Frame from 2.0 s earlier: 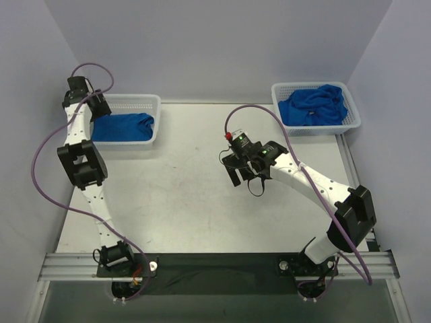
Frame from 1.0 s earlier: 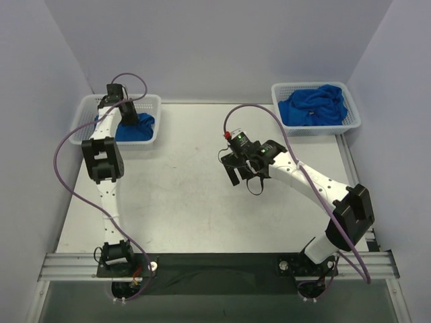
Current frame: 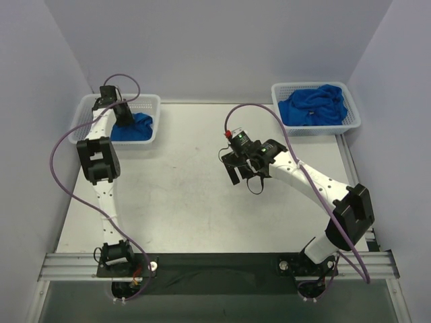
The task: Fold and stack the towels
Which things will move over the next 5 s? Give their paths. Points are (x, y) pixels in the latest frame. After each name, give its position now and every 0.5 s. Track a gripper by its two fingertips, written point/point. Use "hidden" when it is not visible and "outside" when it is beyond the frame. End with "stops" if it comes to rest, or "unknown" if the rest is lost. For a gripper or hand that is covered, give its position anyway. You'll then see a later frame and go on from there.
robot's left gripper: (128, 124)/(134, 121) (129, 121)/(139, 117) (137, 121)/(146, 117) (145, 116)/(153, 110) (147, 117)/(154, 111) (136, 110)/(142, 107) (139, 123)/(143, 120) (146, 120)/(151, 118) (150, 120)/(154, 118) (145, 115)/(155, 110) (102, 97)/(121, 89)
robot's right gripper: (236, 179)/(254, 169) (235, 178)/(253, 168) (235, 178)/(253, 168) (235, 178)/(253, 169) (236, 180)/(255, 171) (237, 181)/(255, 171) (237, 182)/(256, 173) (238, 183)/(257, 173) (238, 183)/(257, 174) (245, 170)/(265, 162) (312, 122)/(336, 132)

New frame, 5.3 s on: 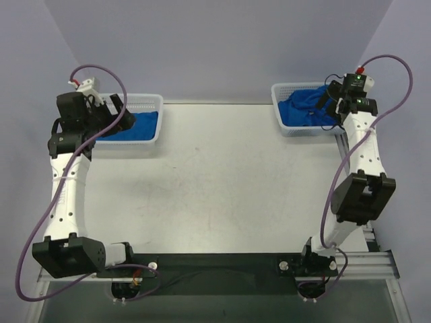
blue towel with white tag: (313, 105) (313, 106) (314, 105) (318, 94) (315, 103) (312, 119) (311, 120) (309, 119) (308, 119) (312, 111) (319, 100)
crumpled blue towel: hidden hidden (314, 116) (323, 113) (316, 117) (308, 118) stops
robot's left gripper: (112, 125)/(134, 117) (115, 161)/(138, 155) (116, 171)/(139, 165) (117, 171)/(139, 164) (120, 171)/(142, 165) (120, 171)/(143, 165) (123, 171)/(144, 165) stops
robot's right gripper: (319, 107)/(339, 118) (292, 112)/(307, 118) (290, 116)/(291, 116) (319, 68)/(320, 68) (320, 70)/(322, 70) (317, 102)/(333, 105) (303, 127)/(317, 128) (303, 128)/(315, 127) (305, 132)/(314, 131) (311, 127)/(312, 127) (347, 49)/(348, 49)

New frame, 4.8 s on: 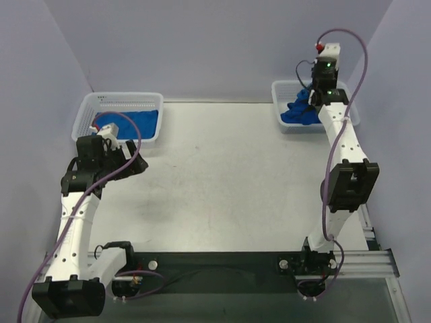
blue towel with white tag: (315, 106) (328, 89) (319, 63) (266, 107) (223, 153) (226, 160) (223, 177) (220, 192) stops
robot's left gripper: (126, 171)/(147, 165) (126, 171)/(147, 165) (125, 171)/(147, 164) (128, 172)/(149, 165) (134, 174)/(153, 166) (134, 175)/(153, 166) (143, 189)/(162, 180) (166, 184)/(186, 179) (190, 147)/(204, 145) (198, 150)/(207, 148) (200, 151)/(208, 149)
robot's right gripper: (327, 86)/(328, 86) (349, 42)/(350, 42) (343, 8)/(344, 8) (275, 44)/(276, 44) (233, 74)/(234, 74) (217, 88)/(218, 87) (233, 212)/(235, 210) (243, 199)/(260, 196) (238, 159)/(249, 160) (238, 167)/(250, 168) (238, 167)/(250, 168)

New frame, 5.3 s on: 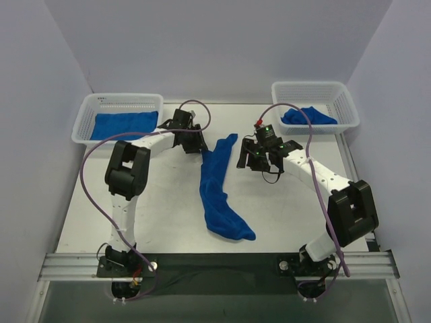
blue towel with white tag: (220, 192) (220, 192) (220, 192) (219, 193) (219, 195) (220, 200) (222, 206) (223, 207) (223, 207) (222, 206) (221, 203)
robot's left gripper: (199, 151)/(208, 148) (202, 152)/(208, 149) (203, 153)/(203, 153) (200, 154)/(201, 154) (204, 158)/(204, 158) (200, 164)/(201, 164) (182, 178)/(183, 178) (187, 170)/(188, 170) (190, 165)/(190, 165) (190, 164)/(190, 164) (191, 159)/(191, 159)
robot's right gripper: (238, 167)/(250, 168) (238, 168)/(250, 169) (237, 161)/(249, 162) (230, 132)/(242, 138) (220, 134)/(230, 140) (225, 149)/(225, 149) (253, 174)/(253, 174) (247, 170)/(257, 171) (247, 164)/(257, 164) (246, 169)/(254, 167) (245, 172)/(251, 170)

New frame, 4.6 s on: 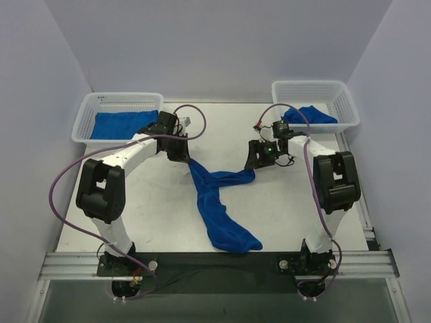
blue towel with white tag: (222, 205) (221, 203) (221, 203) (221, 203) (221, 203) (218, 193) (219, 114) (226, 94) (222, 146) (222, 162) (222, 170)
robot's left gripper: (190, 162)/(190, 162) (191, 159)/(191, 159) (191, 159)/(191, 159) (191, 159)/(191, 159) (191, 159)/(191, 159) (184, 154)/(185, 154) (168, 67)/(169, 67) (158, 45)/(159, 45) (138, 102)/(139, 102) (154, 84)/(154, 85) (176, 106)/(177, 106)
robot's right gripper: (246, 170)/(253, 168) (245, 171)/(250, 170) (246, 167)/(252, 166) (243, 169)/(247, 169) (244, 169)/(245, 169) (249, 150)/(249, 150) (272, 75)/(272, 75) (292, 55)/(293, 55) (305, 107)/(306, 107) (294, 88)/(294, 88) (263, 103)/(263, 103)

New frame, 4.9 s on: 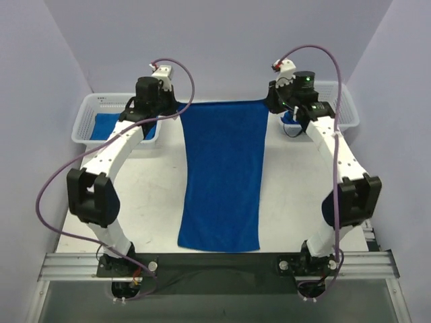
blue towel with white tag: (222, 174) (222, 164) (222, 168) (222, 173) (222, 174) (222, 175) (223, 180) (224, 186) (224, 180) (221, 167) (221, 164)
robot's left gripper: (176, 103)/(176, 103) (178, 97)/(178, 97) (180, 137)/(180, 137) (179, 157)/(180, 157) (181, 180)/(182, 180) (181, 185)/(182, 185) (180, 176)/(180, 176) (183, 199)/(184, 199) (187, 188)/(187, 188) (181, 166)/(182, 166) (179, 154)/(179, 154)
robot's right gripper: (265, 100)/(266, 100) (258, 103)/(258, 103) (259, 139)/(259, 139) (261, 152)/(261, 152) (259, 174)/(259, 174) (259, 178)/(259, 178) (263, 167)/(264, 167) (264, 186)/(264, 186) (260, 189)/(261, 189) (257, 172)/(257, 172) (259, 154)/(260, 154)

